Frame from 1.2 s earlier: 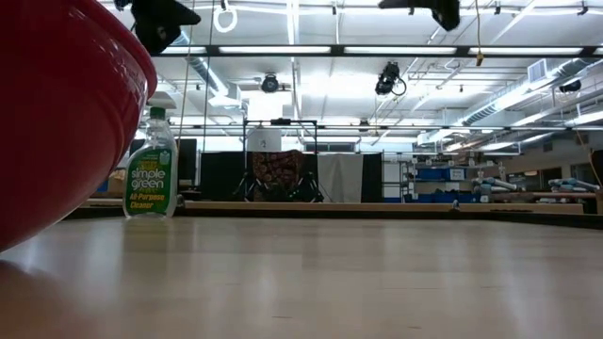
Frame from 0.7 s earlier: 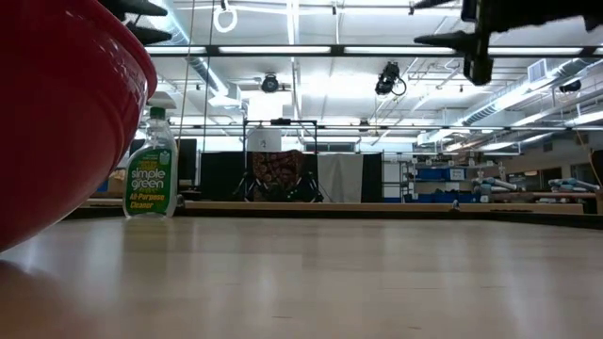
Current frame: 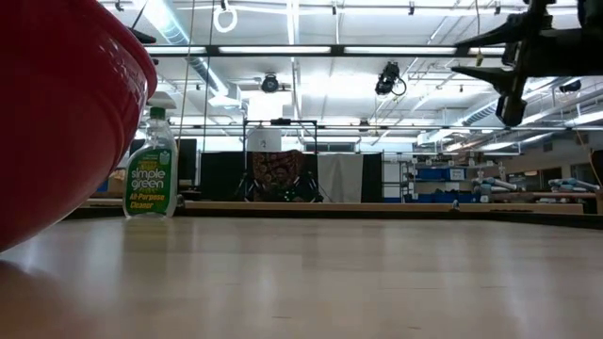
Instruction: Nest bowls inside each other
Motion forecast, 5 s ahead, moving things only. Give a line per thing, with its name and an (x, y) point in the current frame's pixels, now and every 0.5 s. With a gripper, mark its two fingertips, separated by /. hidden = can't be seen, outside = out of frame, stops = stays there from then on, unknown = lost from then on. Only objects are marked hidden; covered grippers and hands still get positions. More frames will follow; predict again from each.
left gripper: (156, 40)/(149, 61) (158, 43)/(154, 65) (159, 46)/(155, 67) (155, 68)/(160, 85) (158, 90)/(166, 103) (168, 101)/(171, 113) stops
right gripper: (453, 45)/(450, 69) (473, 50)/(469, 71) stops

